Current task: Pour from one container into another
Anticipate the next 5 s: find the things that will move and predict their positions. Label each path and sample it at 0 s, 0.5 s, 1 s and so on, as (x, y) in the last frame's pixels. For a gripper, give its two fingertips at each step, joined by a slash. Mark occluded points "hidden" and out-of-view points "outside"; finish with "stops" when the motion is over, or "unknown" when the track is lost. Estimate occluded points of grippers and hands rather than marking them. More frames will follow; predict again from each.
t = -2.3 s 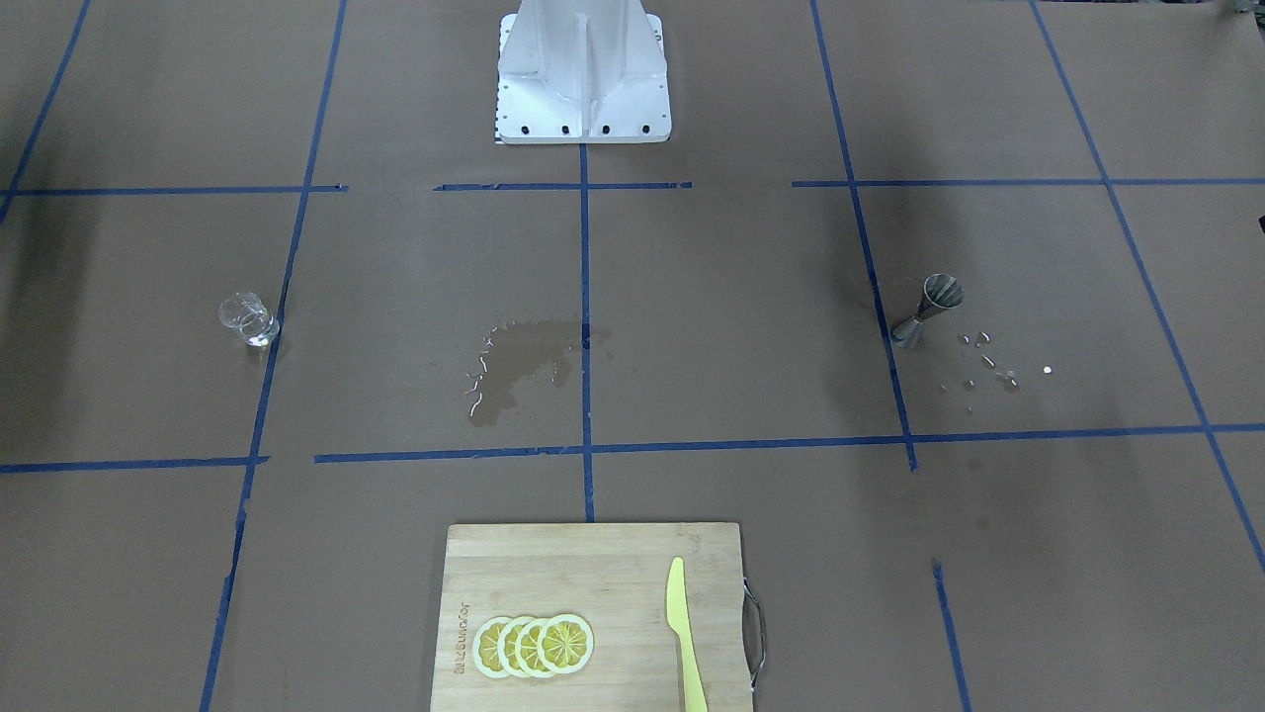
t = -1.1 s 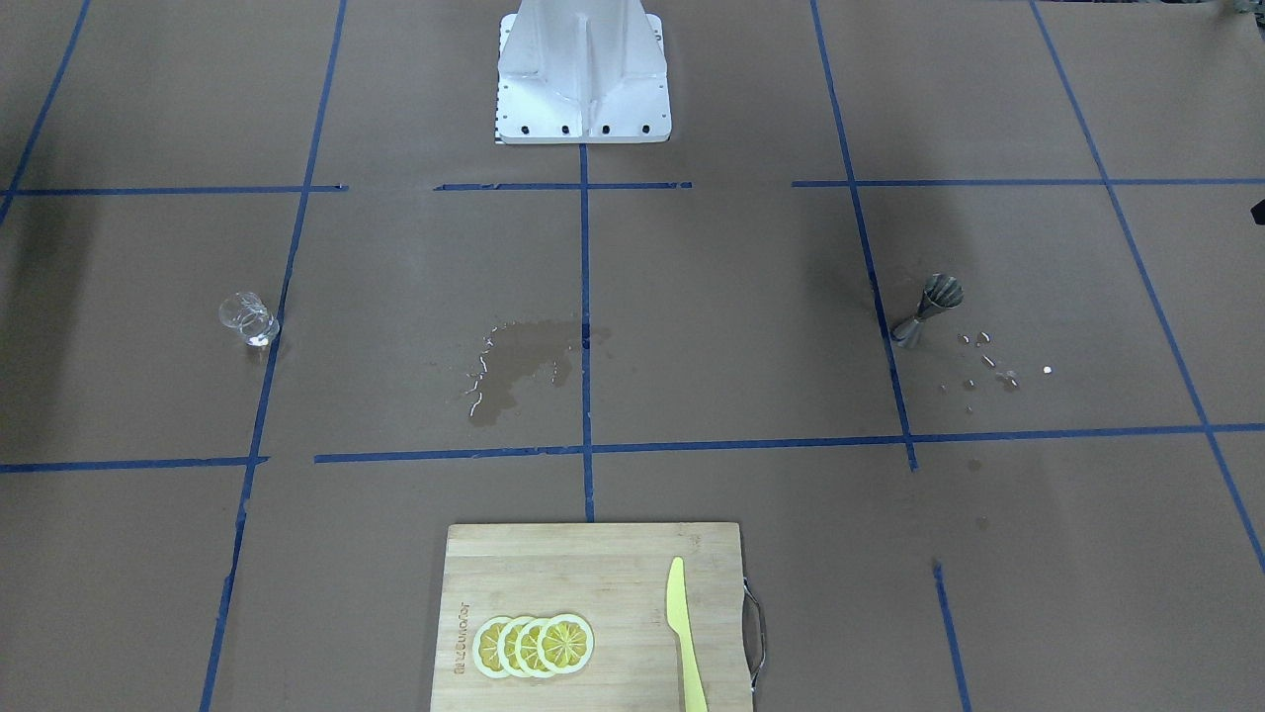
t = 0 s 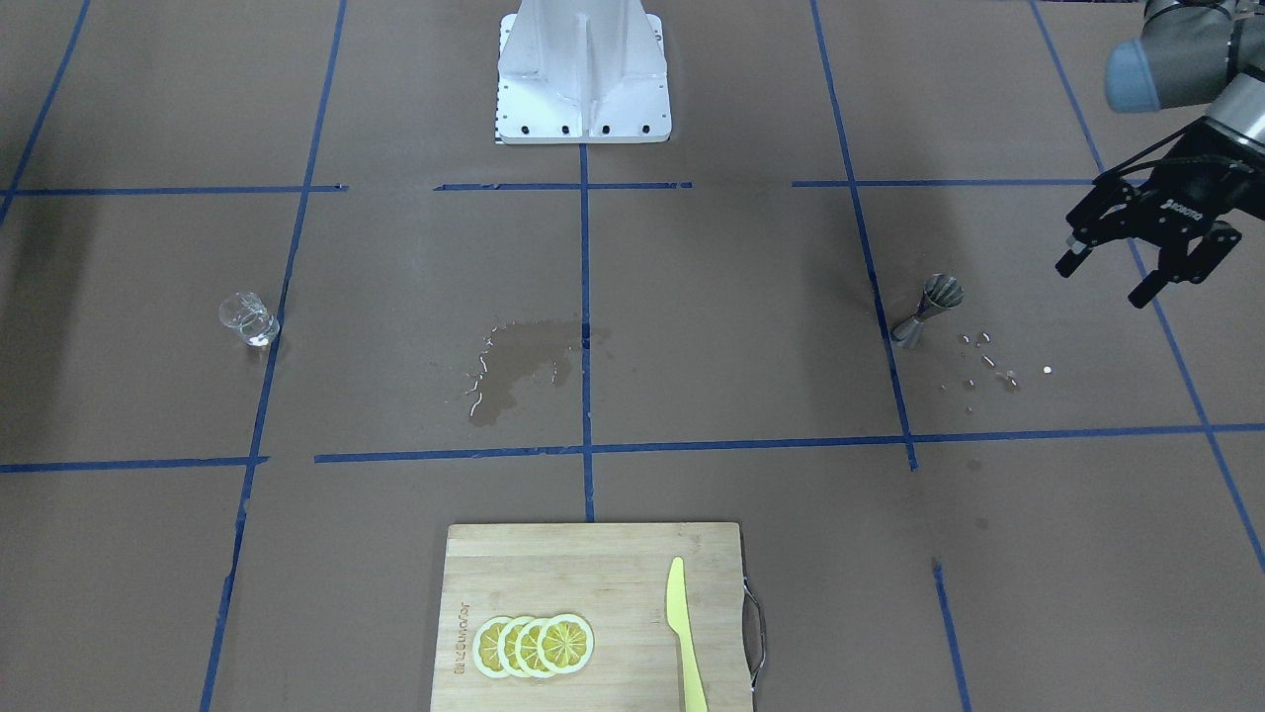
robot's left gripper: (1132, 304)/(1063, 275) (1039, 290)/(969, 269) (990, 261)/(924, 247) (998, 249)/(930, 243) (975, 266)/(907, 263) (956, 285)/(891, 284) (957, 298)/(891, 299) (970, 314)/(906, 317) (960, 325)/(901, 328) (948, 332)/(913, 333) (937, 332)/(921, 333)

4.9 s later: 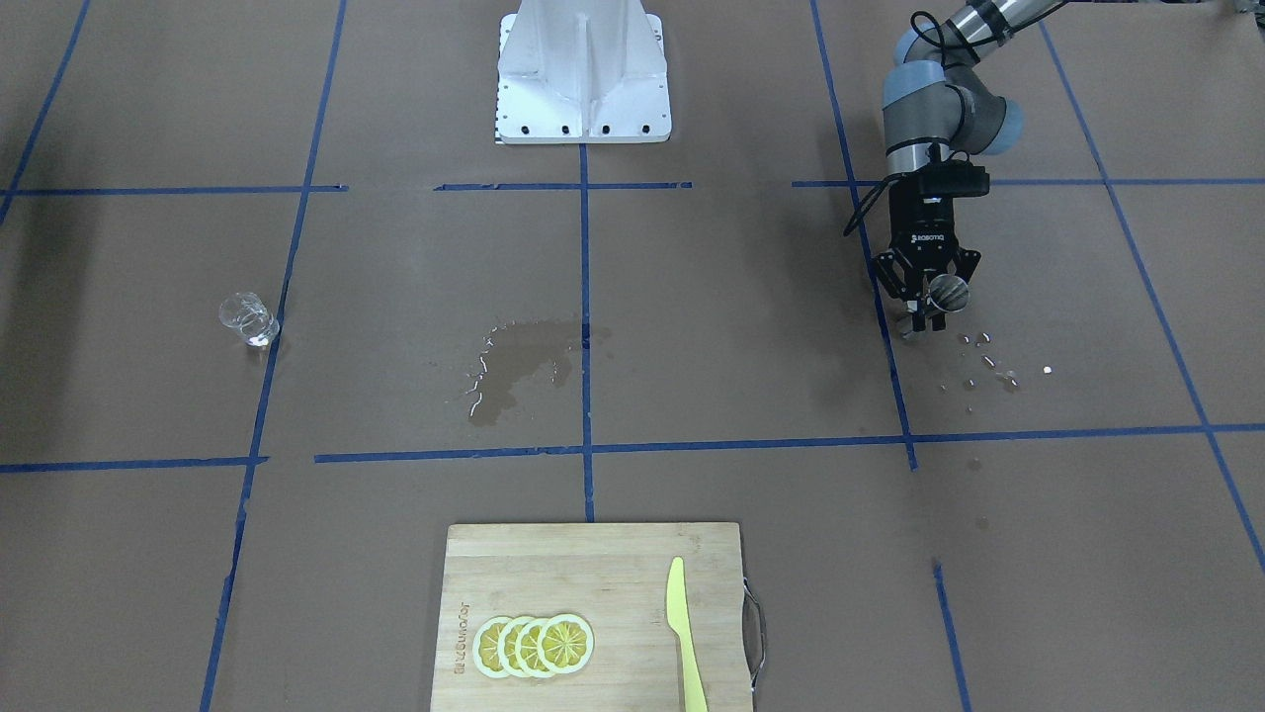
steel jigger: (933, 307) (928, 296) (916, 289) (902, 282) (889, 277) (876, 278) stops
robot's left gripper: (937, 333)/(921, 333) (930, 324)/(915, 324) (916, 311)/(899, 310) (904, 309)/(887, 307) (889, 309)/(872, 307) (874, 309)/(857, 307) stops
robot's right gripper: outside outside outside (80, 215)/(3, 243) (171, 215)/(104, 242) (221, 245)/(150, 259) (265, 240)/(193, 244) (292, 265)/(221, 265) (296, 279)/(225, 277) (289, 299)/(218, 295) (295, 314)/(225, 309)

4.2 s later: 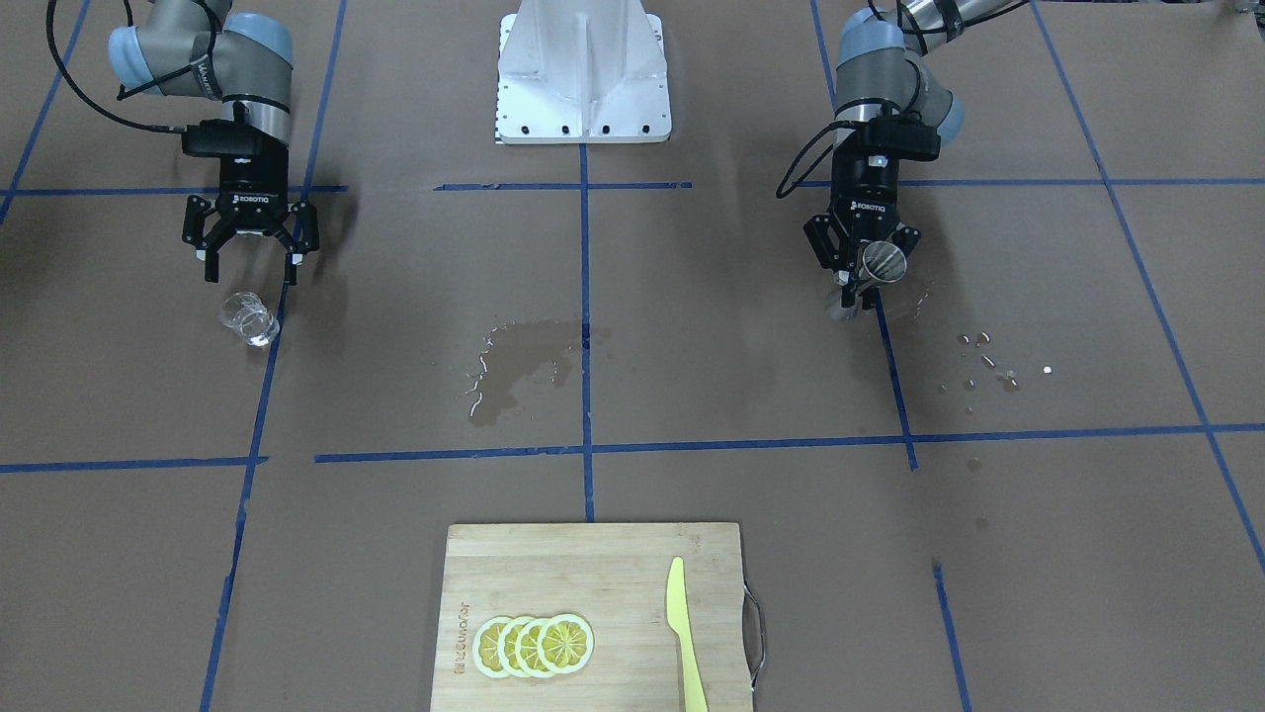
steel jigger: (868, 279) (868, 279) (868, 279) (868, 279) (868, 279) (868, 279) (868, 279) (825, 275) (742, 268) (659, 261) (626, 269)
small clear glass cup: (249, 318) (249, 318) (249, 318) (249, 318) (249, 318) (249, 318) (249, 318) (272, 309) (317, 290) (362, 272) (398, 245)
robot's left gripper: (866, 310)/(850, 308) (867, 310)/(850, 308) (867, 310)/(850, 308) (867, 310)/(851, 308) (868, 311)/(851, 309) (867, 311)/(851, 309) (868, 310)/(851, 308) (866, 307)/(849, 305) (795, 301)/(778, 298) (662, 292)/(646, 285) (602, 299)/(589, 291)
robot's right gripper: (289, 288)/(217, 285) (295, 309)/(224, 304) (293, 318)/(223, 312) (279, 328)/(213, 321) (275, 333)/(211, 326) (274, 337)/(211, 330) (271, 341)/(224, 336) (282, 338)/(242, 336) (337, 331)/(296, 333) (387, 297)/(344, 303) (413, 260)/(370, 269)

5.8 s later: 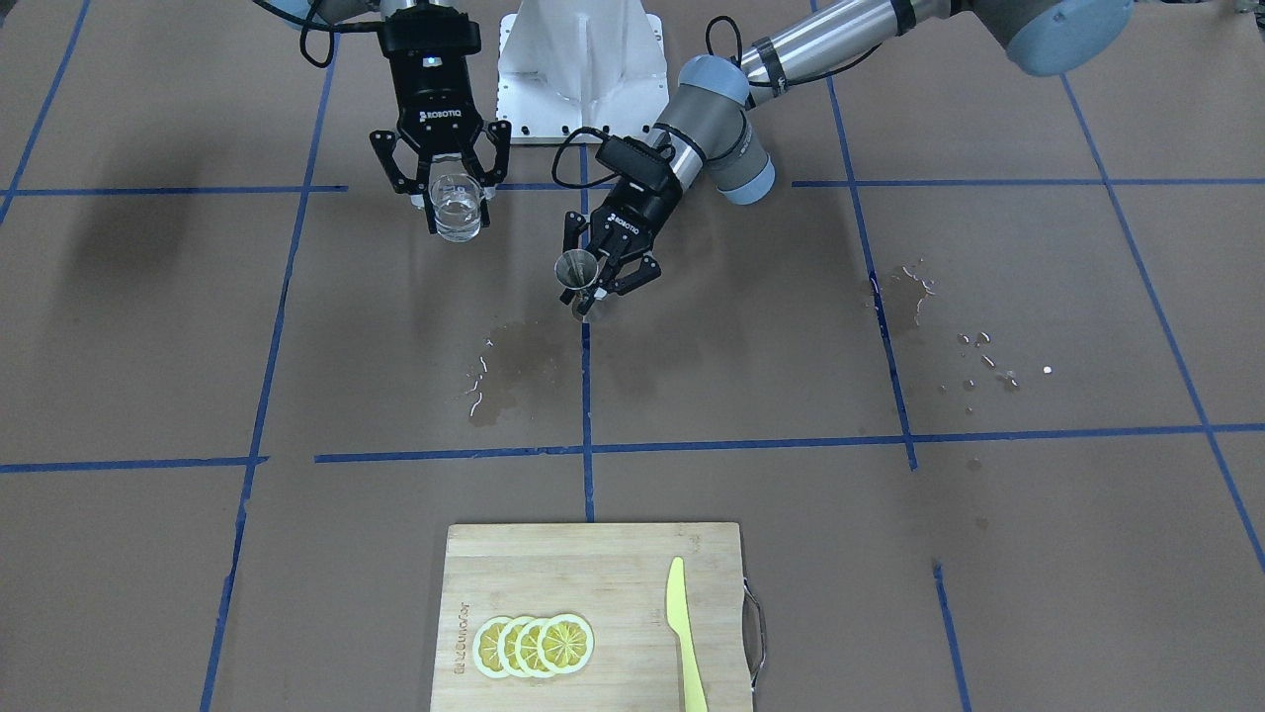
steel jigger: (577, 281) (569, 280) (562, 279) (556, 279) (553, 279) (550, 279) stops
small clear glass cup: (455, 204) (470, 208) (486, 213) (495, 218) (496, 225) (498, 231) (497, 237) (496, 242) stops
robot's left gripper: (578, 313)/(565, 304) (569, 314)/(556, 306) (559, 312)/(546, 304) (555, 311)/(542, 303) (553, 311)/(541, 302) (550, 312)/(537, 303) (548, 311)/(536, 302) stops
robot's right gripper: (479, 231)/(434, 236) (506, 226)/(461, 230) (510, 234)/(465, 234) (511, 247)/(467, 246) (509, 254)/(468, 252) (505, 258)/(467, 256) (500, 266)/(464, 264) (499, 268)/(465, 266) (497, 269)/(466, 266) (491, 270)/(464, 267) (485, 272)/(461, 269)

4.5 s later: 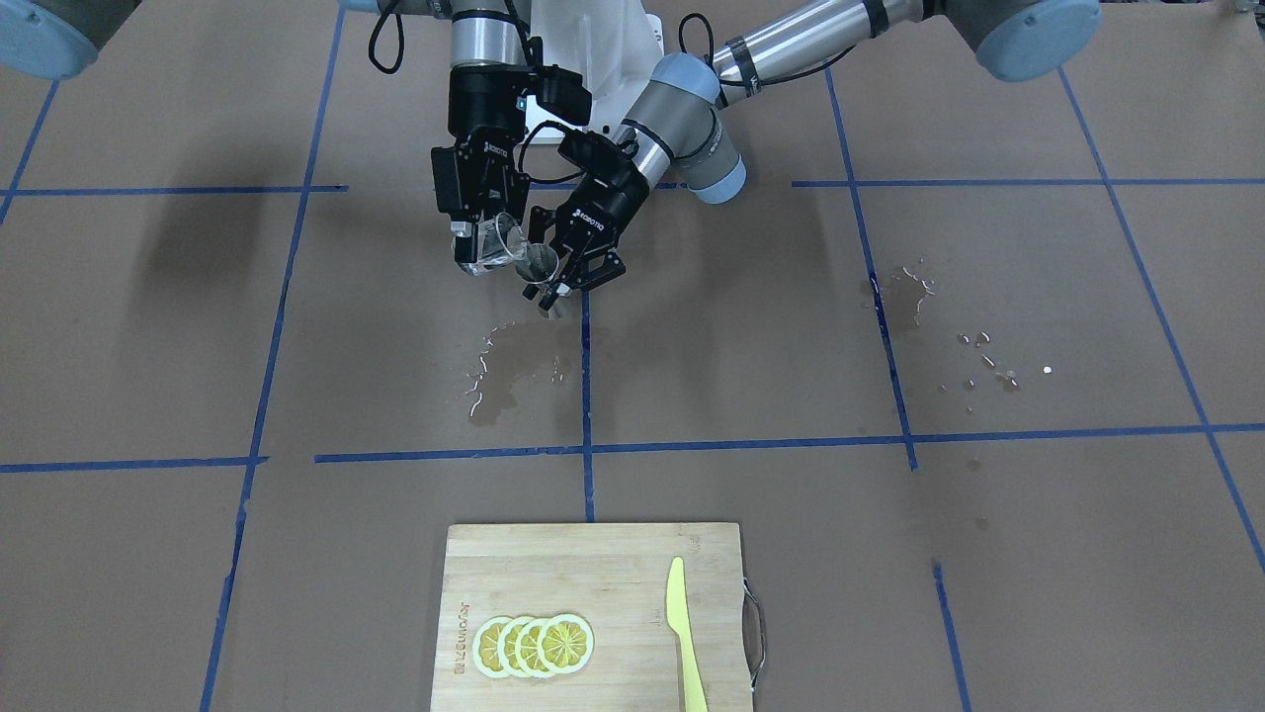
steel jigger: (542, 277) (542, 277) (542, 277) (542, 277) (542, 277) (542, 277) (542, 277) (561, 272) (586, 266) (679, 266) (787, 266)
small clear glass cup: (490, 243) (488, 244) (487, 245) (489, 244) (491, 243) (495, 242) (499, 241) (491, 237) (479, 231) (428, 239) (370, 250)
robot's left gripper: (540, 308)/(528, 300) (540, 308)/(528, 299) (540, 308)/(528, 300) (540, 308)/(528, 299) (540, 308)/(528, 299) (540, 308)/(528, 299) (541, 308)/(528, 299) (542, 308)/(530, 299) (578, 300)/(565, 291) (643, 278)/(629, 270) (780, 280)/(764, 274)
robot's right gripper: (490, 270)/(464, 267) (485, 272)/(461, 269) (482, 273)/(460, 270) (483, 272)/(462, 270) (487, 270)/(467, 267) (491, 268)/(473, 266) (494, 267)/(477, 264) (497, 264)/(475, 260) (491, 259)/(450, 255) (435, 274)/(386, 276) (348, 288)/(301, 291)

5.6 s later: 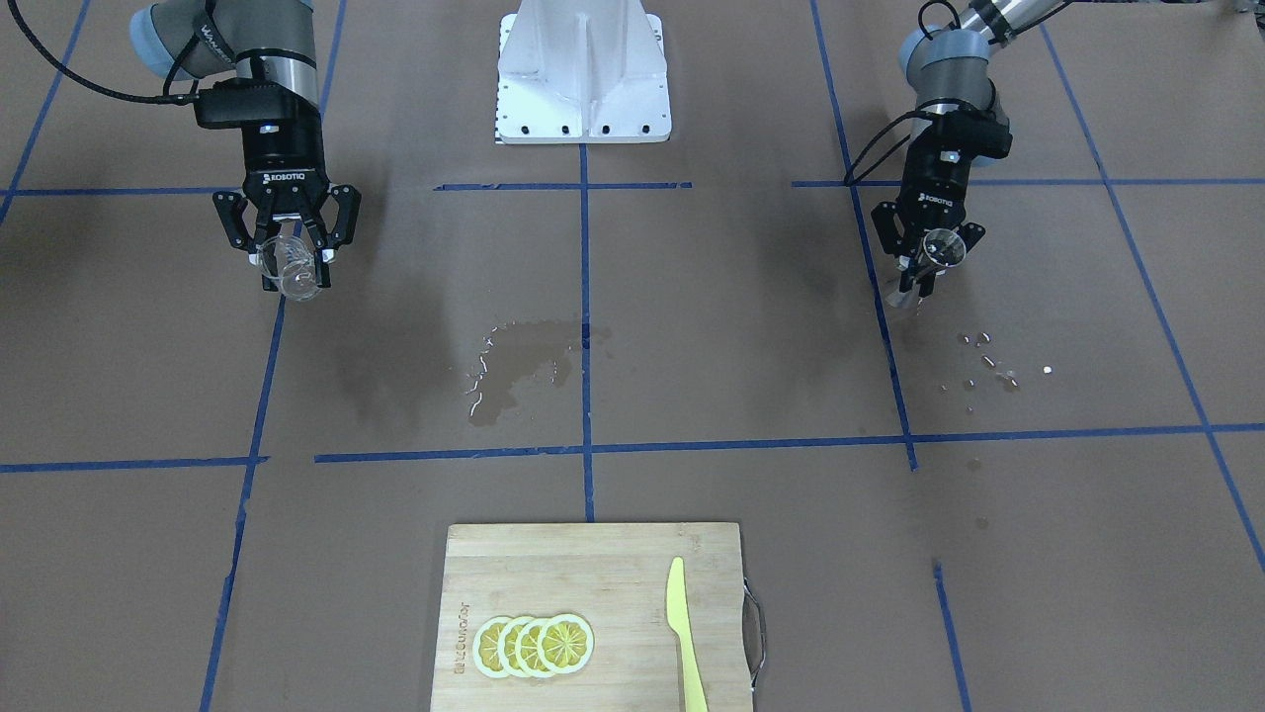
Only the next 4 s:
robot's left gripper: (922, 297)/(907, 293) (948, 308)/(933, 305) (949, 302)/(934, 300) (932, 291)/(918, 288) (923, 288)/(909, 286) (918, 286)/(904, 284) (917, 286)/(903, 283) (921, 286)/(899, 282) (935, 284)/(888, 276)

